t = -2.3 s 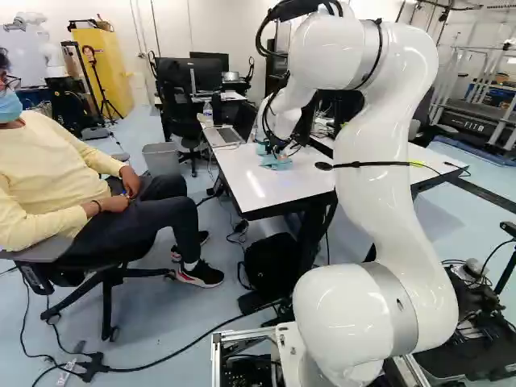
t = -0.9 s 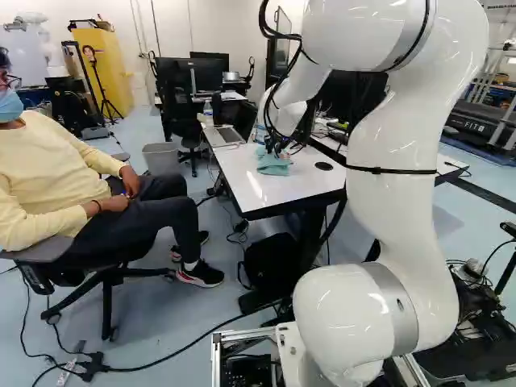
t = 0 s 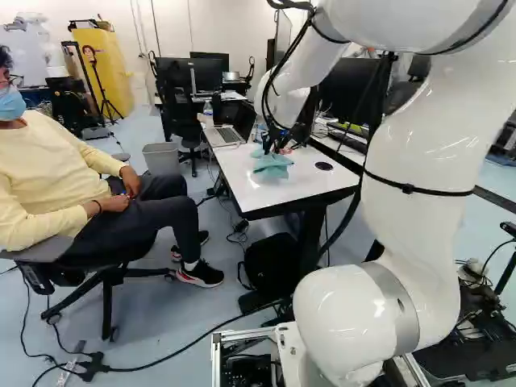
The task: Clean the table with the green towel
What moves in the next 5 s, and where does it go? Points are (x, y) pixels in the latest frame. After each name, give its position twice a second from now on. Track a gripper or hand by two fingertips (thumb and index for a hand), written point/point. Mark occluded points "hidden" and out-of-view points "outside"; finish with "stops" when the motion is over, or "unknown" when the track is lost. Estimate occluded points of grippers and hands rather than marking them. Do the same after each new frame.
green towel: (272, 164) (270, 166) (268, 168) (265, 171) (261, 177) (257, 183) (255, 187) stops
human hand on the left: (127, 196)/(129, 202) (127, 196)/(129, 202) (127, 196)/(129, 202) (127, 196)/(129, 202) (127, 196)/(129, 202) (127, 196)/(129, 202) (126, 196)/(129, 201) (126, 195)/(129, 201) (126, 195)/(128, 201) (115, 202)/(115, 209) (104, 209)/(102, 218)
human hand on the right: (127, 192)/(131, 198) (127, 192)/(131, 198) (127, 192)/(131, 198) (127, 192)/(131, 198) (127, 192)/(131, 198) (127, 192)/(131, 198) (127, 192)/(131, 198) (127, 192)/(131, 198) (127, 192)/(131, 198) (121, 194)/(124, 200) (115, 197)/(117, 203)
robot's right gripper: (265, 155)/(271, 155) (266, 153)/(271, 153) (263, 155)/(269, 155) (257, 161)/(262, 160) (250, 165)/(256, 164) (244, 165)/(263, 163) (237, 164)/(270, 161) (238, 164)/(271, 161) (240, 165)/(273, 162) (244, 167)/(277, 164) (250, 170)/(283, 167)

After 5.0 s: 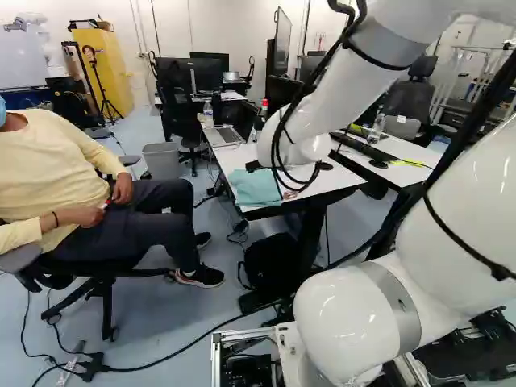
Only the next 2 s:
human hand on the left: (104, 209)/(102, 218) (92, 215)/(89, 224) (82, 224)/(78, 233) (86, 225)/(81, 235) (99, 218)/(95, 227)
human hand on the right: (115, 197)/(117, 203) (95, 209)/(96, 220) (85, 219)/(84, 230) (88, 218)/(87, 226) (99, 211)/(102, 219)
robot's right gripper: (250, 170)/(283, 167) (257, 172)/(290, 170) (262, 174)/(296, 173) (265, 176)/(299, 174) (266, 176)/(301, 175)

